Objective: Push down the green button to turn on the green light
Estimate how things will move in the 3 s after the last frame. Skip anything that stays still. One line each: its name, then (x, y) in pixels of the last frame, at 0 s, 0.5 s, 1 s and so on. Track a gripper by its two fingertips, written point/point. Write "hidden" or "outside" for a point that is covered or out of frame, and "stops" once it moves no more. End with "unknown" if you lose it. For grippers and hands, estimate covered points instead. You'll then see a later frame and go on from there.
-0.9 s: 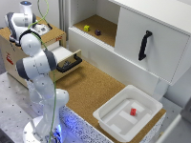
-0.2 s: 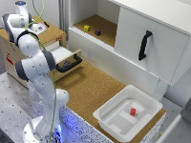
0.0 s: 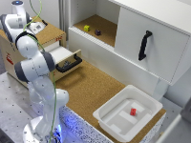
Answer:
gripper: (23, 38)/(23, 38) (23, 38)/(23, 38) (24, 39)/(24, 39) (26, 35)/(26, 35) (28, 33)/(27, 34) (35, 32)/(26, 37) (42, 35)/(32, 39)

